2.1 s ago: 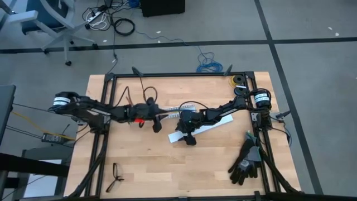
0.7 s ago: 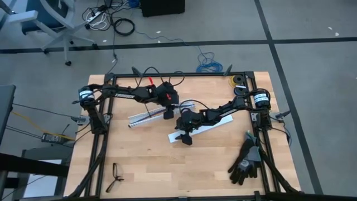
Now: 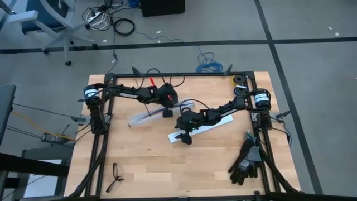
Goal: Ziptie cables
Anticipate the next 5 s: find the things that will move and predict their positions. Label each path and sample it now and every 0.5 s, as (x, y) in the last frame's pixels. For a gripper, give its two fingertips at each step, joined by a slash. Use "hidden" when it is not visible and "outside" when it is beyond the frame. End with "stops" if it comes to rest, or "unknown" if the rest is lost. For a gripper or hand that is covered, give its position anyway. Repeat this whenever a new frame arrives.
slotted gray cable duct: (161, 113) (152, 110) stops
flat white duct cover: (200, 128) (200, 128) (200, 128) (200, 128) (203, 126) (207, 124) (211, 122) stops
zip-tied cable bundle: (160, 113) (151, 109) stops
robot's left gripper: (176, 102)/(176, 103) (168, 107)/(168, 107) (164, 111)/(164, 111) (167, 105)/(166, 107) (166, 105)/(165, 109) (168, 103)/(167, 108) (174, 100)/(173, 105) (177, 103)/(176, 108) (183, 110)/(181, 118) stops
robot's right gripper: (176, 137)/(176, 128) (176, 137)/(176, 128) (176, 137)/(176, 128) (176, 137)/(176, 128) (176, 137)/(176, 128) (187, 132)/(189, 122) (200, 123)/(203, 113) (207, 125)/(212, 116) stops

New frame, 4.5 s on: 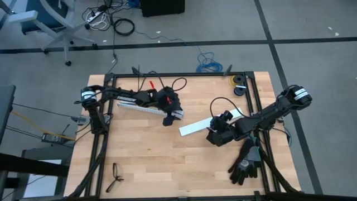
robot's right gripper: (207, 127)/(213, 118) (207, 127)/(213, 119) (206, 128)/(212, 119) (206, 128)/(212, 119) (205, 127)/(212, 119) (199, 122)/(205, 113) (188, 127)/(189, 117) (184, 134)/(183, 124) (185, 137)/(183, 127) (187, 136)/(184, 127) (186, 136)/(185, 129)

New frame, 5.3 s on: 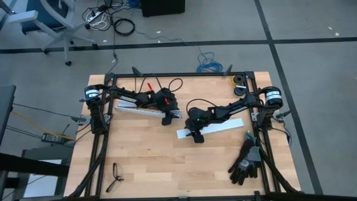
flat white duct cover: (210, 128) (210, 128) (210, 128) (210, 127) (210, 127) (211, 124) (212, 119) stops
robot's right gripper: (186, 136)/(185, 129) (185, 138)/(183, 128) (185, 138)/(184, 127) (185, 136)/(184, 127) (185, 135)/(184, 128) (185, 133)/(184, 125) (187, 119)/(187, 111) stops

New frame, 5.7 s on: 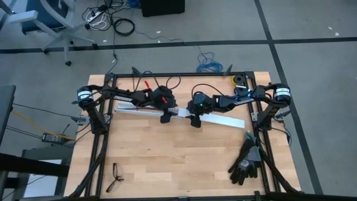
robot's right gripper: (185, 117)/(186, 109) (185, 117)/(186, 109) (184, 116)/(185, 109) (184, 115)/(184, 111) (185, 114)/(185, 114) (182, 113)/(182, 113) (176, 113)/(176, 113) stops

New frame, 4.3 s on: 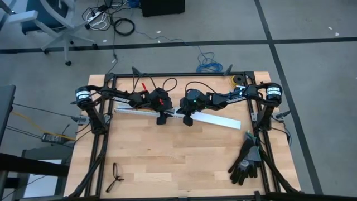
robot's right gripper: (176, 113)/(176, 113) (176, 114)/(176, 114) (176, 115)/(176, 115) (179, 111)/(179, 111) (183, 111)/(183, 111) (188, 108)/(188, 108) (193, 106)/(193, 106) (191, 106)/(192, 103) (191, 110)/(193, 100) (187, 110)/(190, 100) (187, 114)/(190, 104)

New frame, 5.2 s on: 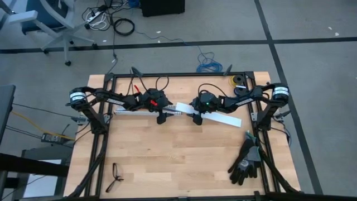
robot's right gripper: (186, 114)/(189, 105) (187, 113)/(188, 105) (187, 113)/(188, 105) (185, 111)/(187, 104) (187, 106)/(188, 99) (187, 106)/(188, 99) (187, 108)/(189, 100) (189, 113)/(190, 106) (190, 115)/(190, 108) stops

